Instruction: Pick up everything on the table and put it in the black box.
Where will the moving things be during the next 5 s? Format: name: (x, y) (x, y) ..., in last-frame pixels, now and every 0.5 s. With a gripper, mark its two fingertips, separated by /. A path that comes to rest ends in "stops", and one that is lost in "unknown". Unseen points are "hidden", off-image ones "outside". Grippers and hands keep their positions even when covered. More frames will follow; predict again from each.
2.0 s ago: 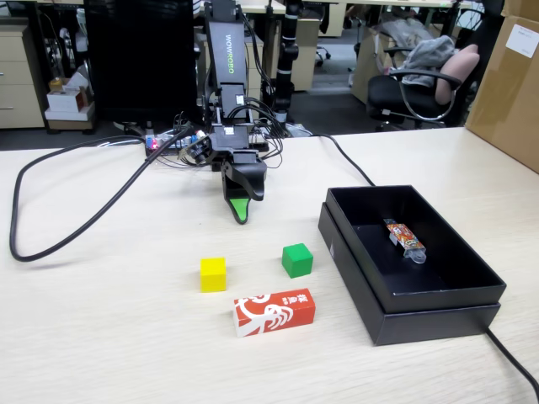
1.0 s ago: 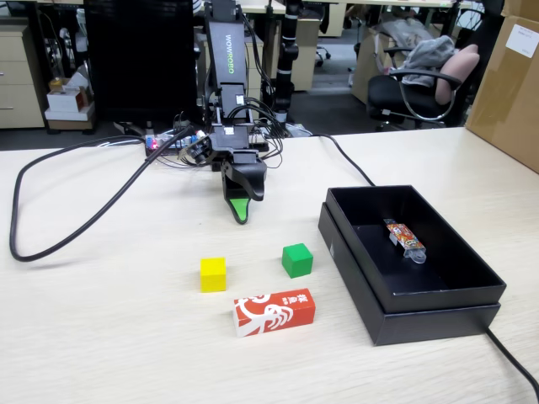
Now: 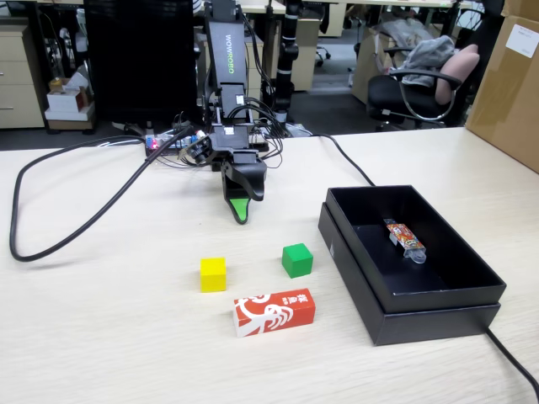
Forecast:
green cube: (297, 260) (297, 260) (297, 260) (297, 260) (297, 260) (297, 260) (294, 259) (297, 240) (338, 158) (374, 172) (372, 185)
black robot gripper: (242, 222)/(259, 199) (242, 222)/(259, 201) (250, 213)/(272, 208) (275, 204)/(307, 215) (289, 223)/(325, 242) (287, 245)/(318, 271) (283, 252)/(307, 276) (288, 237)/(305, 253) (325, 162)/(350, 168) (359, 174)/(388, 180) (358, 187)/(386, 194)

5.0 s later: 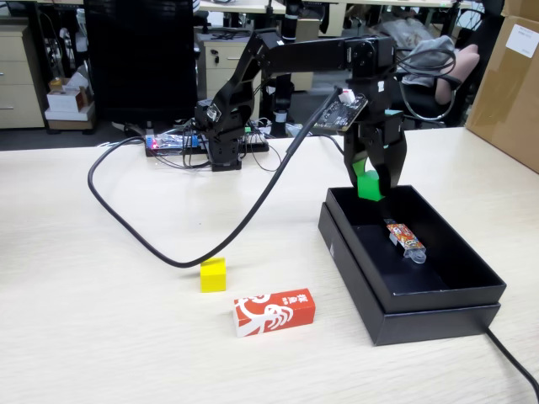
green cube: (372, 185) (362, 194) (355, 220) (349, 227) stops
yellow cube: (213, 274) (213, 274) (213, 274) (213, 274) (213, 274) (213, 274) (213, 274) (214, 272) (251, 233) (331, 171) (372, 177)
black robot gripper: (358, 187)/(386, 194) (348, 194)/(375, 204) (347, 198)/(378, 211) (338, 169)/(370, 172) (261, 195)/(283, 206) (211, 245)/(225, 266) (208, 264)/(221, 291) (210, 266)/(214, 290) (245, 232)/(257, 249) (320, 179)/(345, 184) (357, 180)/(385, 183)

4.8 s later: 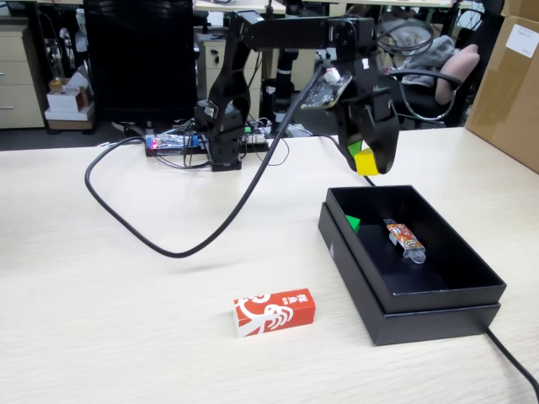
yellow cube: (369, 162) (377, 199) (386, 237) (387, 245) stops
red and white carton: (274, 312) (274, 312) (274, 312) (274, 312) (274, 312) (274, 312) (274, 312) (273, 311) (272, 305) (315, 250) (370, 183)
black robot gripper: (355, 170)/(383, 173) (359, 194)/(389, 199) (362, 218)/(395, 225) (328, 237)/(358, 247) (285, 255)/(311, 268) (252, 272)/(274, 289) (258, 288)/(282, 312) (262, 300)/(288, 328) (264, 299)/(283, 321) (305, 247)/(327, 262) (356, 182)/(383, 191)

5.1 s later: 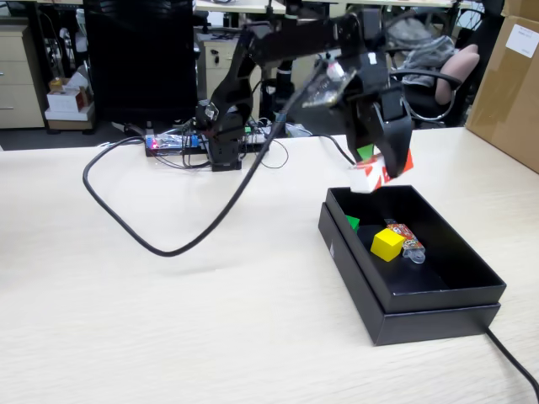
red and white carton: (381, 170) (379, 193) (377, 216) (374, 228) (369, 234) stops
black robot gripper: (366, 169)/(394, 177) (368, 182)/(403, 190) (370, 195)/(412, 203) (332, 202)/(371, 207) (269, 205)/(295, 205) (248, 207)/(270, 203) (248, 219)/(264, 210) (248, 221)/(261, 203) (247, 223)/(259, 199) stops

